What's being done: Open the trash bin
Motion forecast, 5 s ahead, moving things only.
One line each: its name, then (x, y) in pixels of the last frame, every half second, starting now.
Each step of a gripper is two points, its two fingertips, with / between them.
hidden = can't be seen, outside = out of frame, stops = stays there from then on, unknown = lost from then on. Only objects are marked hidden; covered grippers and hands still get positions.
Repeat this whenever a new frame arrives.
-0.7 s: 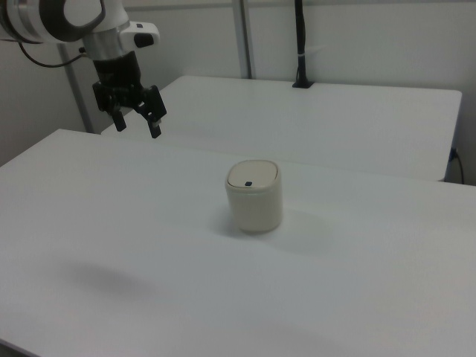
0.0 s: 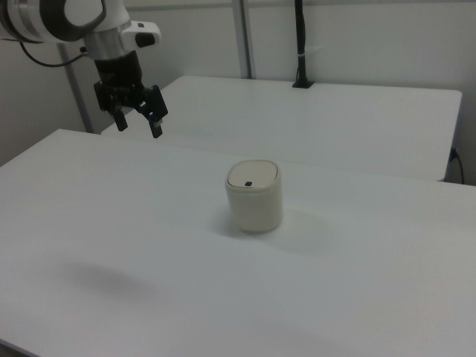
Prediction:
gripper: (158, 136)/(126, 130) (158, 136)/(126, 130) (160, 136)/(126, 132) (165, 140)/(147, 138) (195, 125)/(195, 125) (231, 135)/(231, 135) (248, 159)/(248, 159) (253, 177)/(253, 177) (257, 181)/(257, 181) (254, 168)/(254, 167) (219, 141)/(215, 140)

